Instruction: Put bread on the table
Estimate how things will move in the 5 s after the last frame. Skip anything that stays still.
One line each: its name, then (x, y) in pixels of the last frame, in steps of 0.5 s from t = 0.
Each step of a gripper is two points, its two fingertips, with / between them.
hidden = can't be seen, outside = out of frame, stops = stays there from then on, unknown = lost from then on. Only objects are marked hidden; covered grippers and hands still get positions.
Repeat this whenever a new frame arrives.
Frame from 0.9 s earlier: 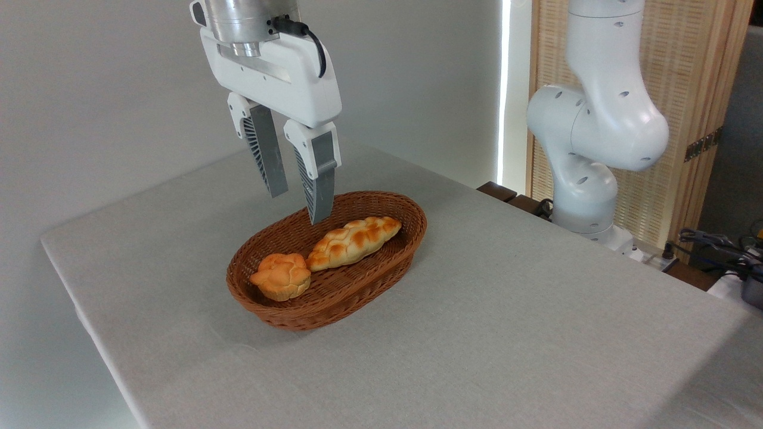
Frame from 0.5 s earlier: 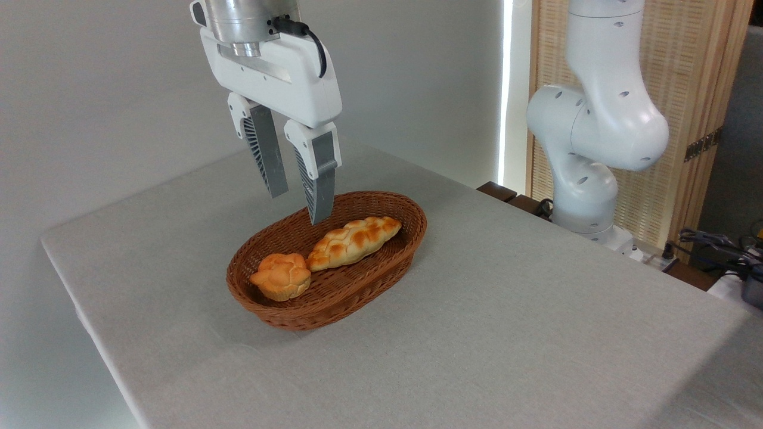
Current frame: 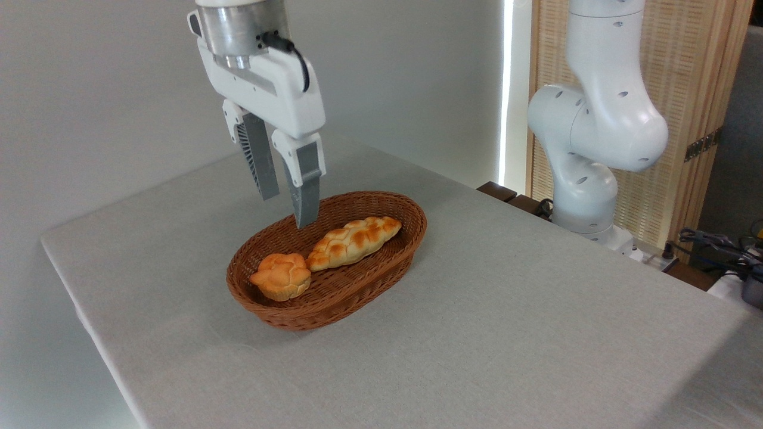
round orange bread roll: (281, 276) (281, 276) (281, 276) (281, 276) (282, 275) (286, 266) (288, 276) (306, 325) (324, 377) (330, 391) (330, 391)
robot gripper: (306, 225)/(271, 198) (284, 269)/(263, 240) (290, 282)/(271, 251) (294, 291)/(278, 262) (293, 282)/(282, 263) (299, 272)/(286, 252) (302, 277)/(287, 256) (321, 328)/(304, 304) (340, 380)/(320, 352) (345, 367)/(311, 327) (332, 267)/(292, 233)

